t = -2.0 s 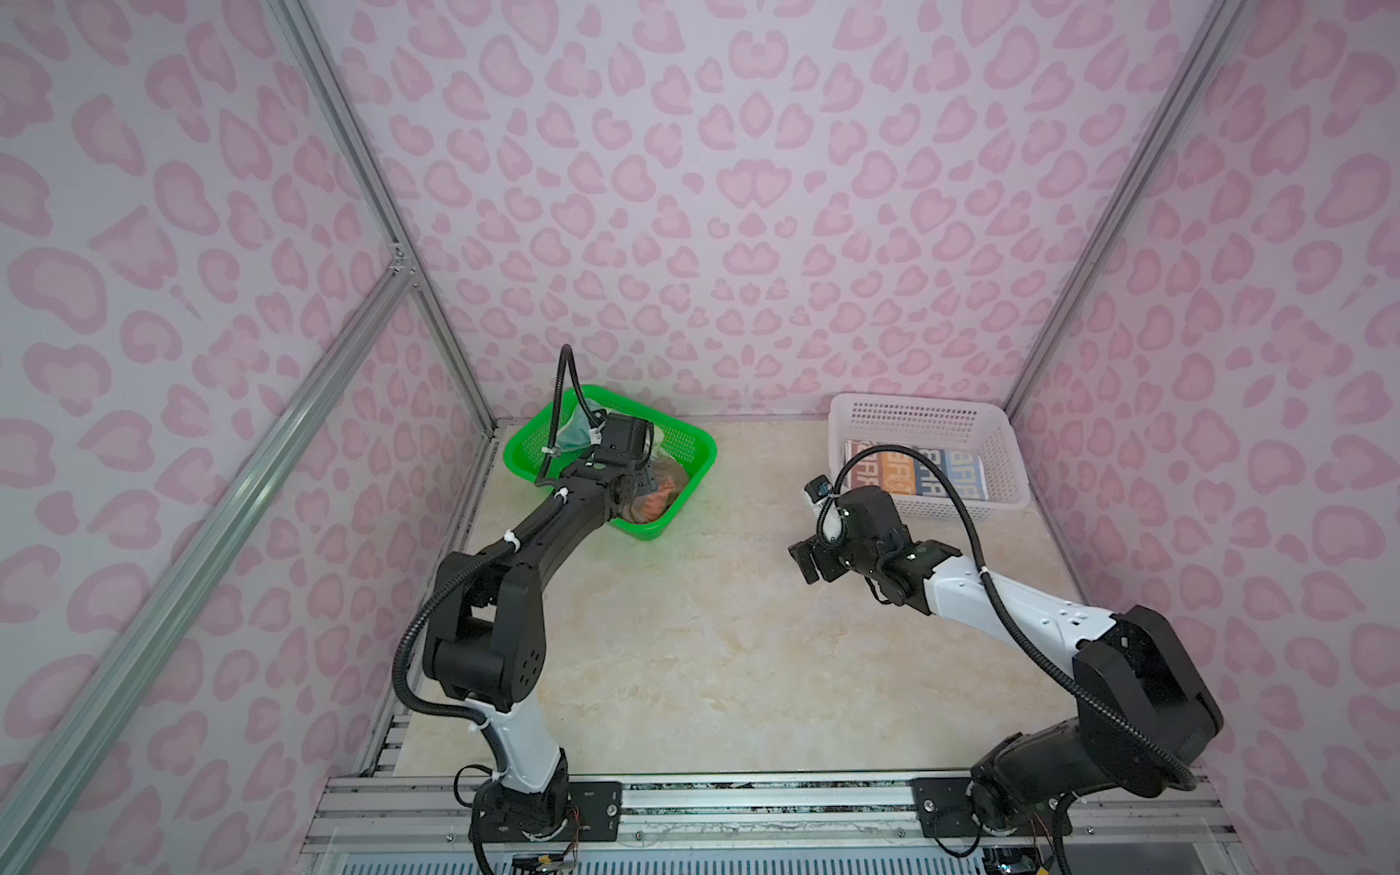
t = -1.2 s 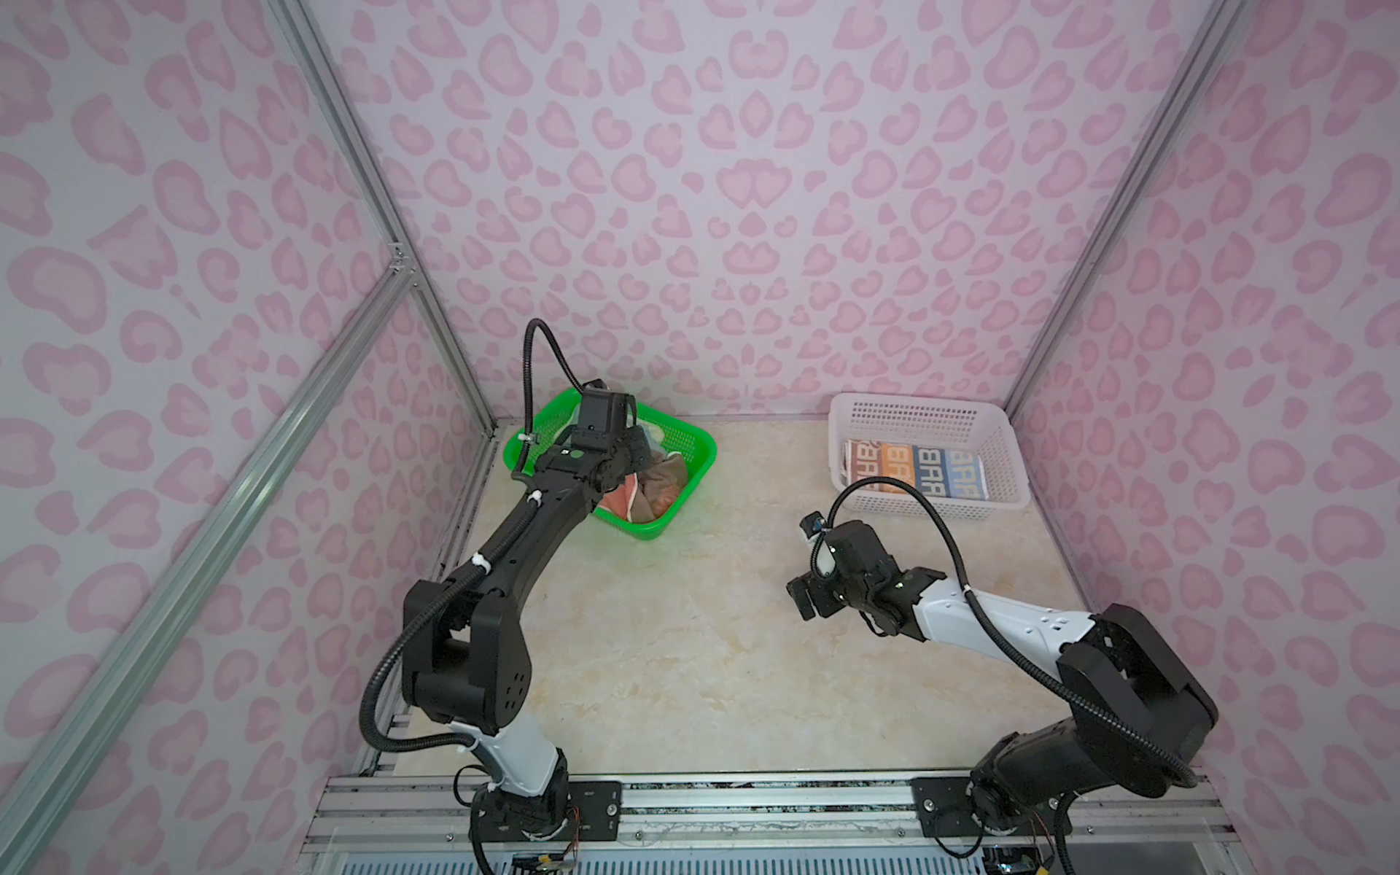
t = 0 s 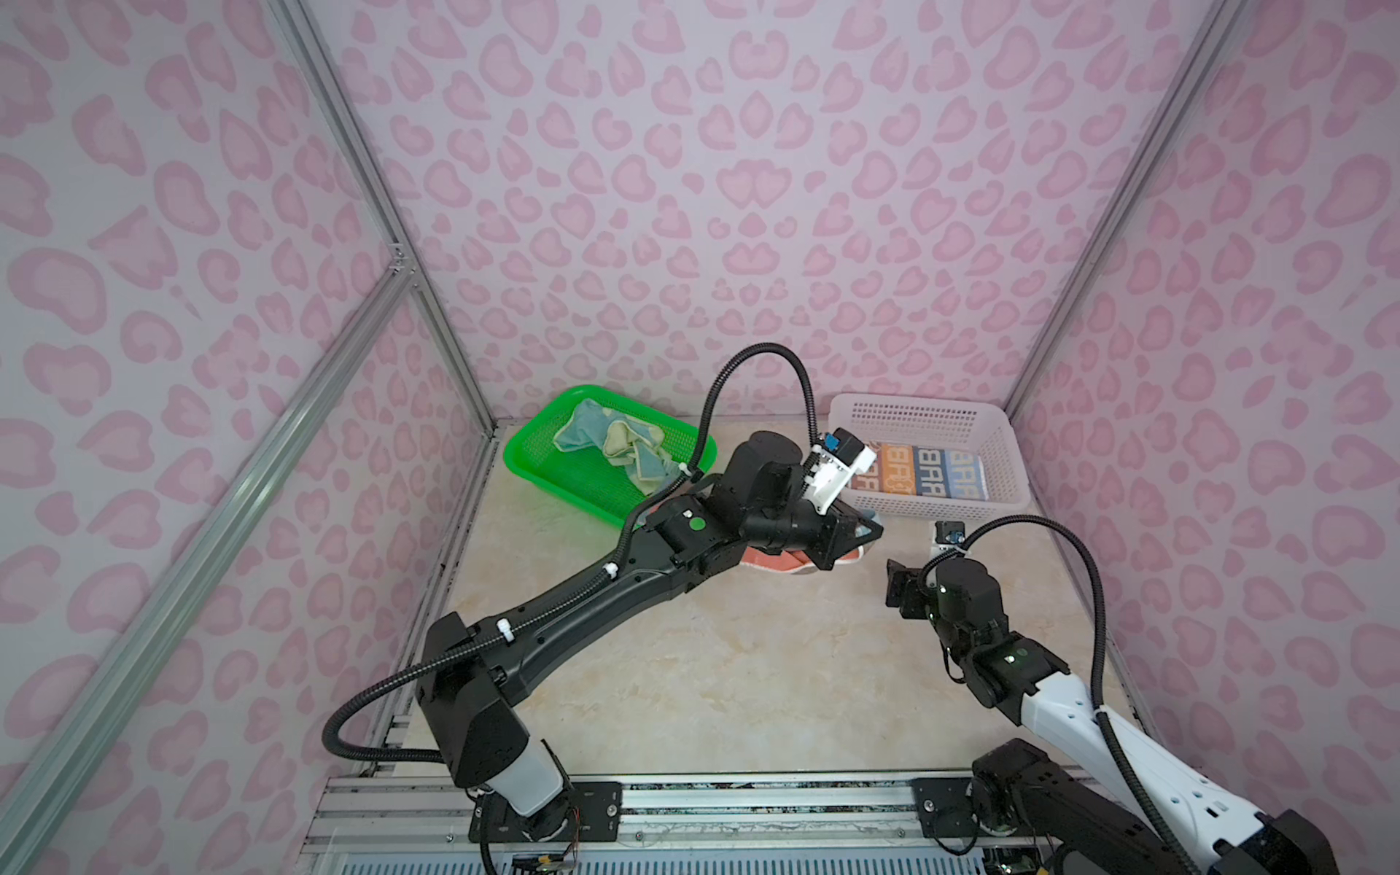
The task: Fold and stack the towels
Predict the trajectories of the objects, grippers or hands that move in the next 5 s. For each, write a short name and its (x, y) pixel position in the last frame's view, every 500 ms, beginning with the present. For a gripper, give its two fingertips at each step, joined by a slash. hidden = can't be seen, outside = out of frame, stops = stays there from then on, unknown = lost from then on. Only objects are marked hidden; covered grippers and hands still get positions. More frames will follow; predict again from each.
brown and orange bear towel: (787, 542) (825, 623) (825, 641) (803, 640) (773, 637) (759, 637) (759, 637) (758, 637) (755, 634) (763, 623) (762, 622)
robot's left gripper: (880, 530)/(881, 531) (880, 584)/(881, 585) (763, 620)/(764, 621) (736, 629)/(737, 629) (715, 611)/(716, 611) (719, 591)/(720, 592) (716, 591)/(718, 591) (716, 591)/(717, 592) (716, 594)/(717, 594) (711, 582)/(713, 582) (694, 575)/(695, 576)
robot's right gripper: (889, 563)/(941, 565) (884, 571)/(925, 564) (828, 596)/(860, 567) (803, 591)/(834, 566) (809, 644)/(829, 631) (778, 648)/(801, 631) (787, 646)/(803, 635) (796, 666)/(811, 658) (791, 663)/(792, 662) (810, 619)/(811, 619) (804, 632)/(814, 626)

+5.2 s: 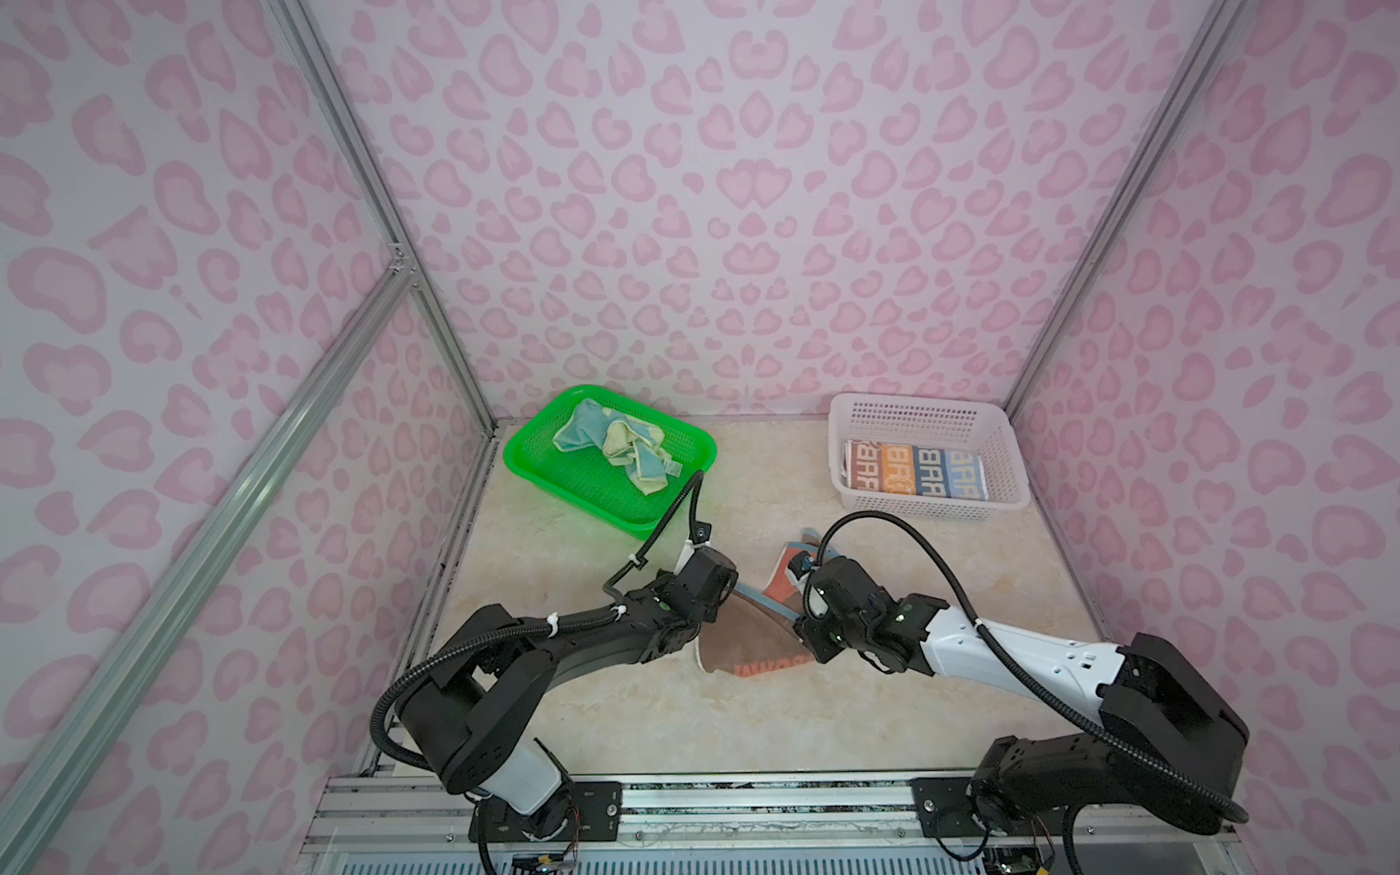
brown and orange bear towel: (761, 621) (761, 621) (761, 621) (783, 567) (793, 497) (780, 534) (775, 560) (775, 569) stops
robot's left gripper: (692, 577)/(693, 578) (693, 577)/(694, 577) (693, 577)/(694, 577) (709, 529)/(710, 530) (720, 451)/(721, 452) (678, 434)/(680, 435) (685, 435)/(687, 436) (710, 439)/(712, 439) (716, 467)/(717, 467) (712, 507)/(714, 507) (733, 452)/(734, 453)
robot's right gripper: (796, 628)/(814, 616) (793, 626)/(809, 617) (794, 625)/(795, 625) (836, 544)/(837, 543) (886, 443)/(888, 442) (914, 442)/(915, 441) (902, 447)/(903, 446) (872, 446)/(873, 445) (855, 491)/(856, 491) (858, 545)/(858, 544) (866, 503)/(867, 502)

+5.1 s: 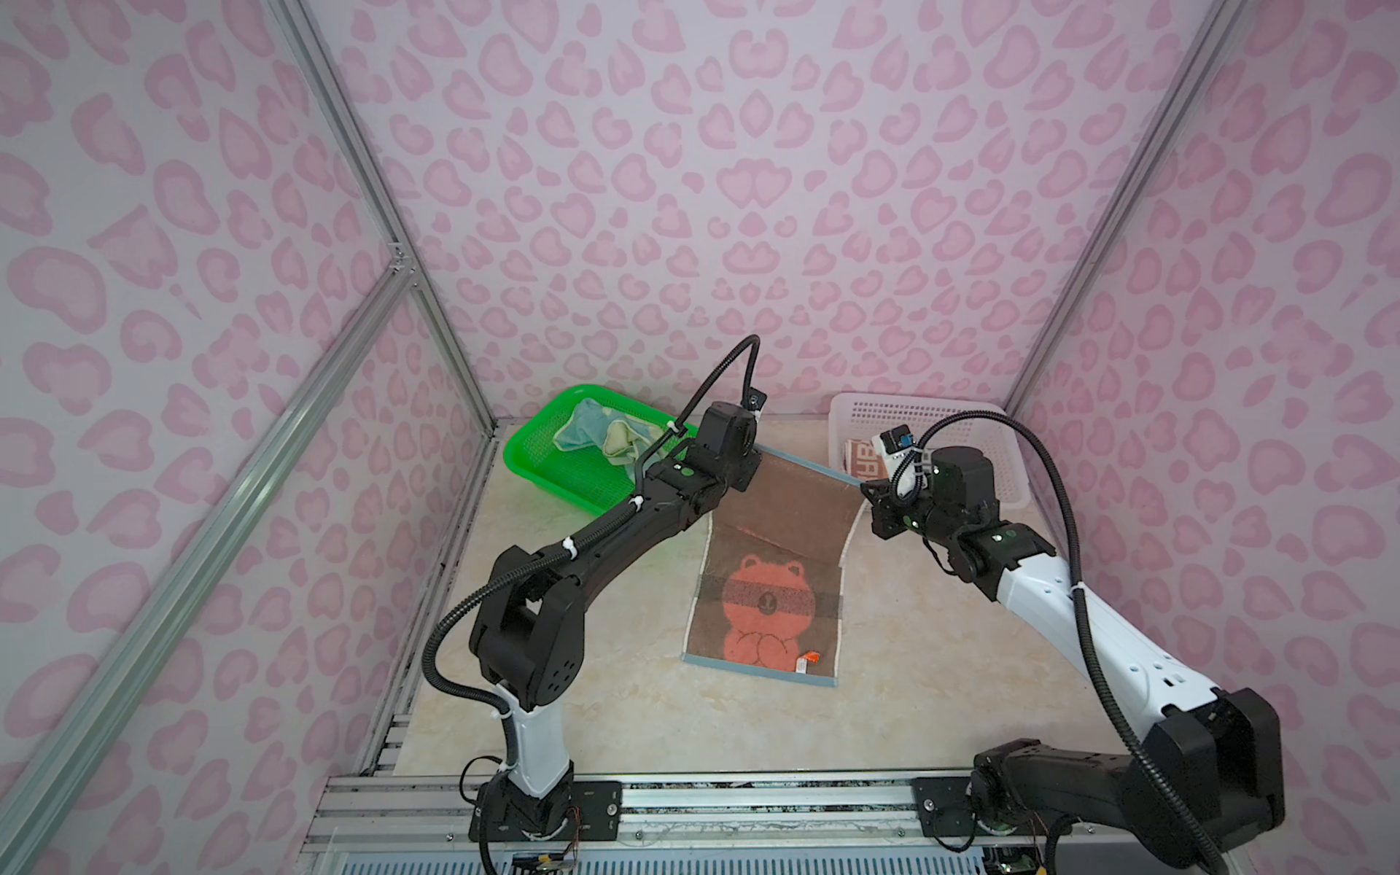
brown and orange bear towel: (774, 571) (774, 575) (772, 596) (772, 610) (772, 610) (772, 611) (772, 612) (772, 612) (766, 620) stops
robot's left gripper: (734, 442)/(735, 443) (727, 455)/(728, 456) (723, 500)/(724, 501) (712, 557)/(713, 558) (704, 598)/(705, 599) (684, 613)/(707, 623) (666, 585)/(695, 592) (634, 578)/(690, 586) (628, 583)/(684, 590) (644, 558)/(699, 566) (695, 522)/(741, 533)
robot's right gripper: (866, 487)/(867, 487) (859, 489)/(860, 488) (859, 544)/(859, 544) (852, 605)/(852, 605) (839, 648)/(840, 647) (837, 685)/(848, 680) (823, 674)/(841, 663) (777, 685)/(794, 670) (733, 708)/(747, 687) (766, 646)/(785, 631) (834, 595)/(857, 592)

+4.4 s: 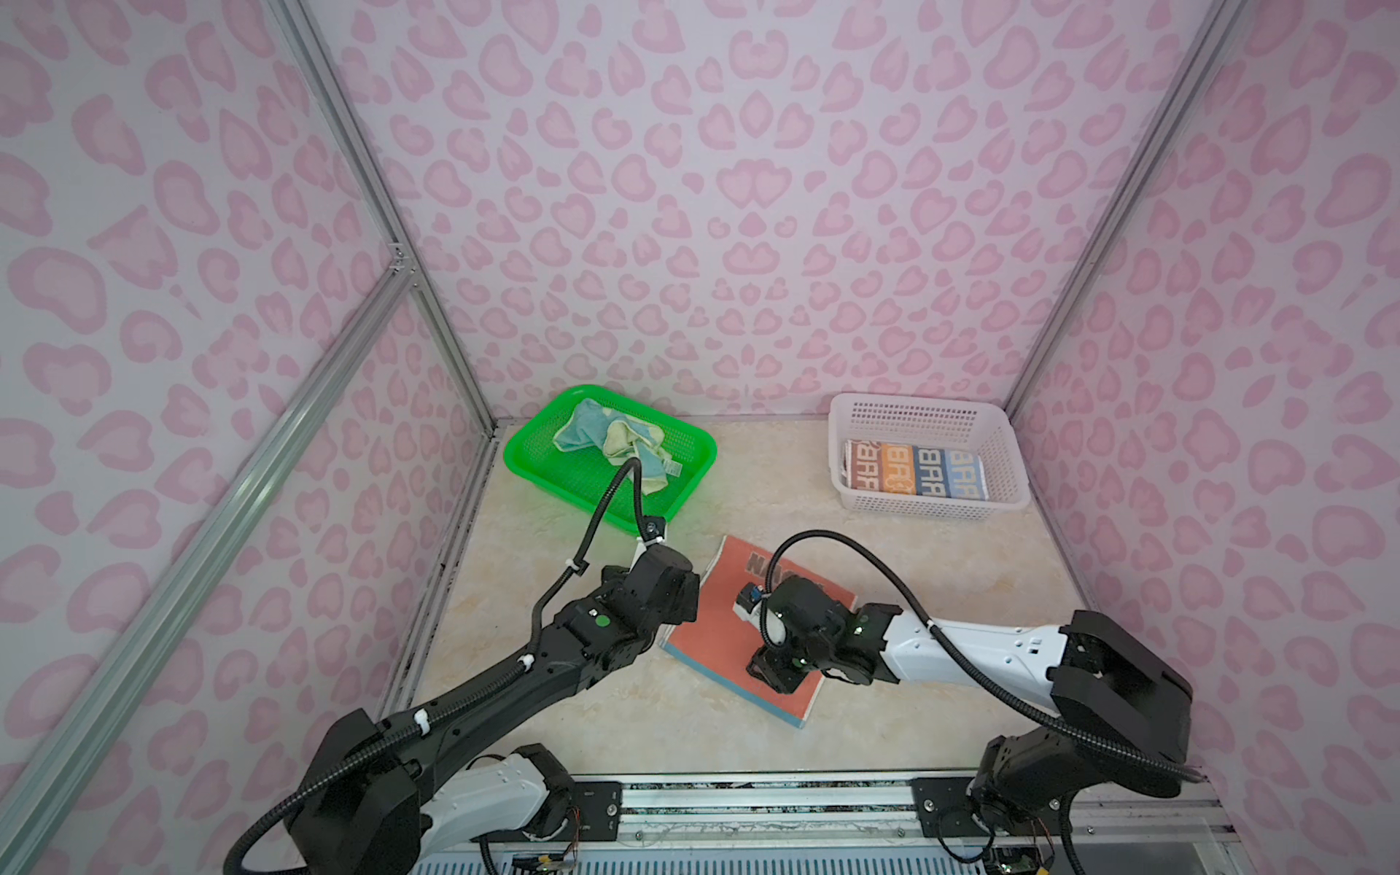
robot's left gripper: (631, 573)/(688, 579) (685, 523)/(734, 533) (705, 517)/(748, 528) (722, 534)/(752, 541) (733, 536)/(753, 540) (748, 533)/(749, 533) (757, 501)/(758, 501) (734, 522)/(734, 523) (711, 550)/(711, 550) (691, 559)/(710, 563) (690, 551)/(724, 559)
robot's right gripper: (749, 671)/(766, 651) (823, 599)/(845, 596) (840, 599)/(861, 599) (840, 596)/(855, 596) (842, 595)/(851, 595) (848, 596)/(849, 596) (864, 565)/(865, 565) (842, 596)/(843, 596) (820, 645)/(821, 644) (796, 688)/(805, 682) (822, 660)/(852, 656)

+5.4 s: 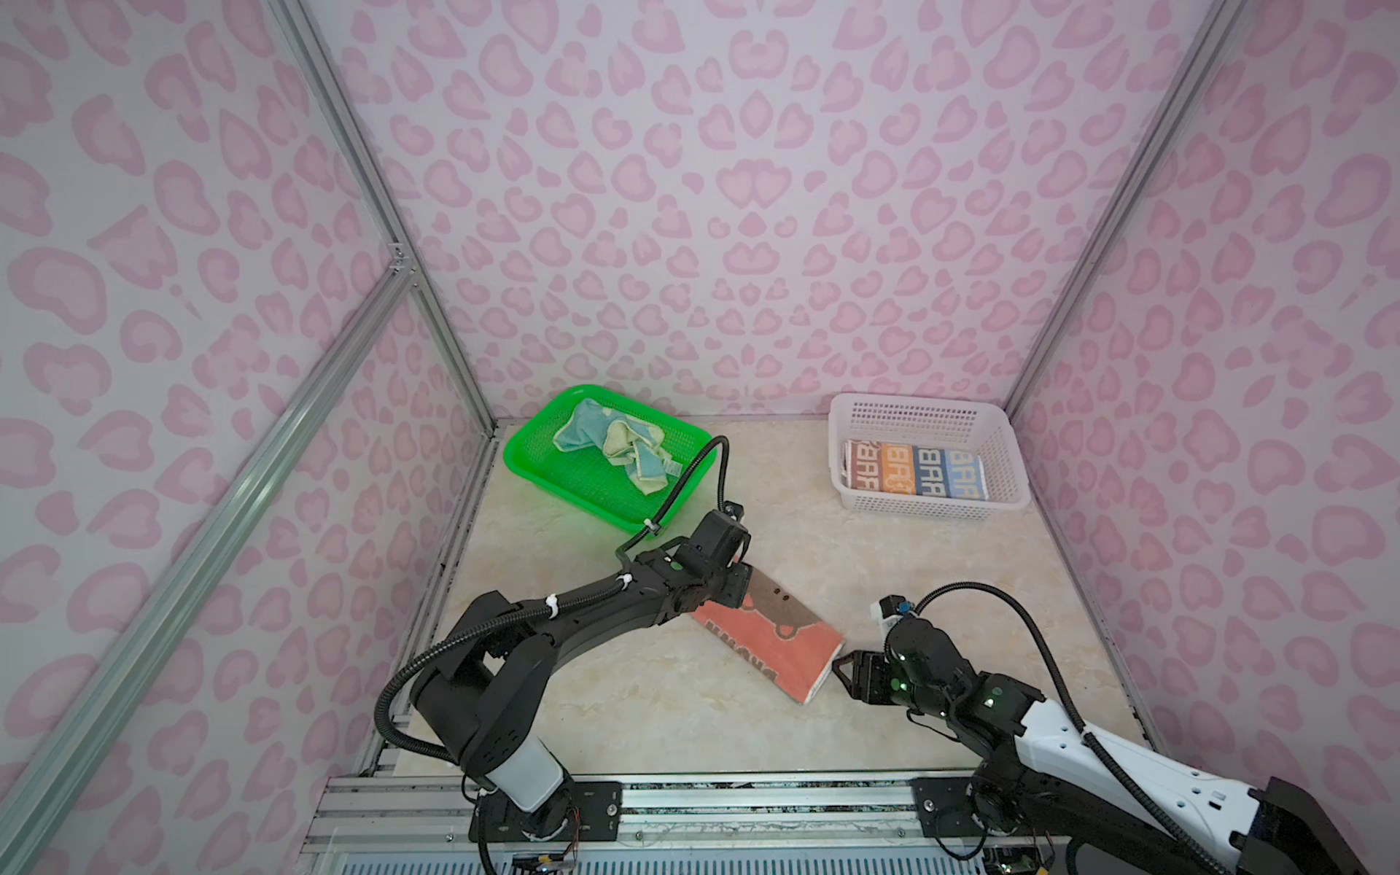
brown and orange bear towel: (768, 628) (770, 628) (777, 610) (782, 600) (785, 595) (787, 587) (780, 565) (780, 499) (833, 450) (895, 454) (914, 464)
robot's left gripper: (710, 565)/(744, 578) (713, 573)/(746, 585) (708, 576)/(741, 588) (712, 578)/(745, 589) (713, 590)/(746, 599) (716, 585)/(748, 594) (704, 583)/(753, 596) (695, 569)/(746, 583) (676, 576)/(728, 590) stops
robot's right gripper: (834, 665)/(861, 668) (823, 660)/(843, 663) (837, 608)/(839, 608) (828, 591)/(849, 593) (838, 604)/(862, 607) (822, 596)/(836, 599) (811, 567)/(812, 567) (799, 476)/(801, 476) (867, 424)/(868, 424) (947, 440)/(948, 440) (935, 457)/(979, 468)

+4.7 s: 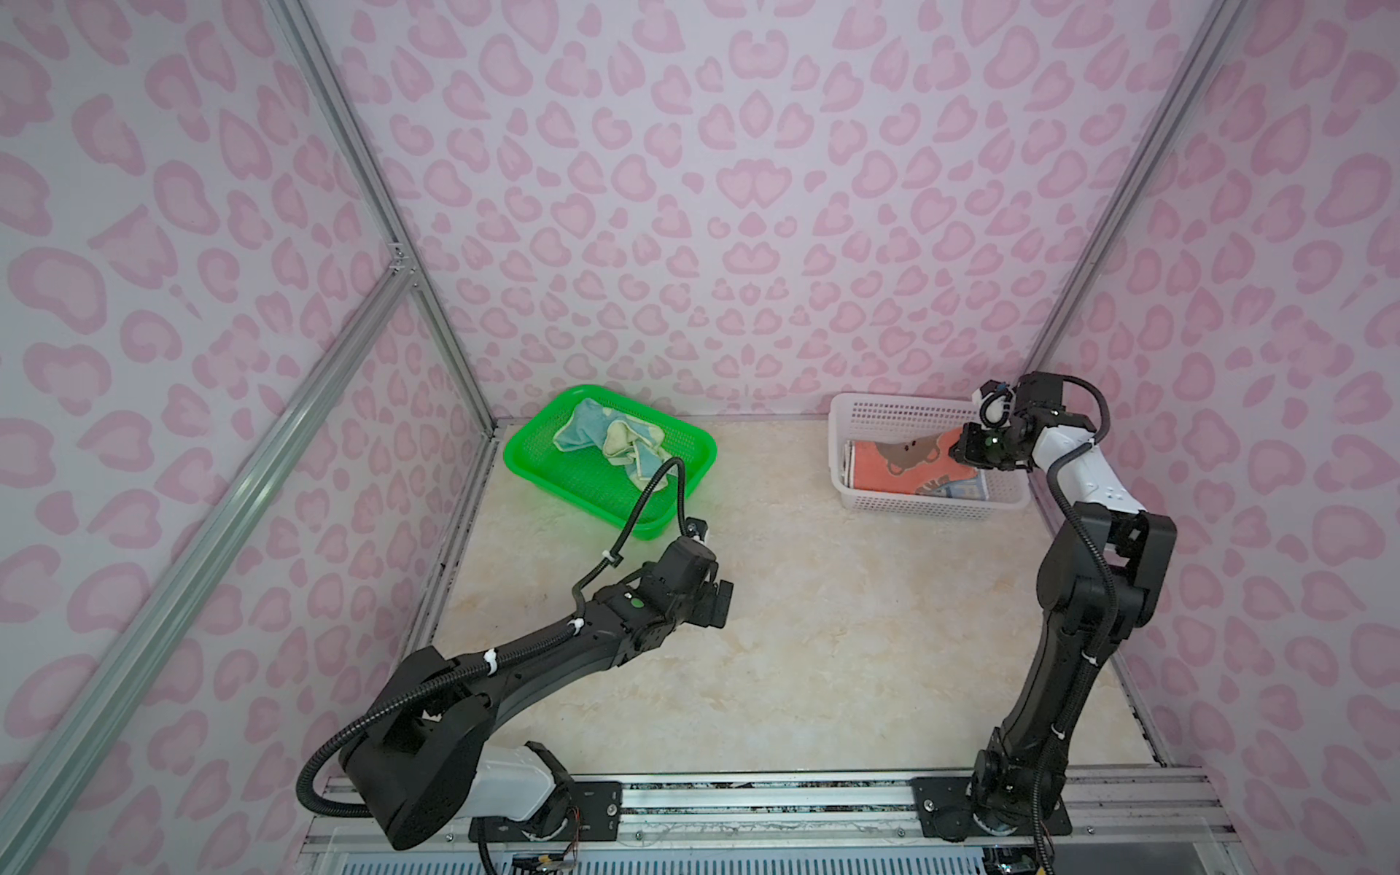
robot's left gripper: (672, 577)/(725, 591) (670, 578)/(722, 593) (657, 571)/(711, 582) (625, 546)/(682, 544) (593, 477)/(647, 462) (578, 458)/(627, 441) (589, 449)/(631, 434) (596, 458)/(612, 449) (611, 464)/(612, 463) (612, 456)/(613, 456) (609, 415)/(610, 414)
robot's right gripper: (950, 452)/(951, 452) (947, 455)/(994, 466) (910, 439)/(961, 442) (814, 501)/(862, 484) (760, 574)/(801, 546) (769, 603)/(811, 574) (769, 602)/(811, 574) (750, 603)/(791, 575) stops

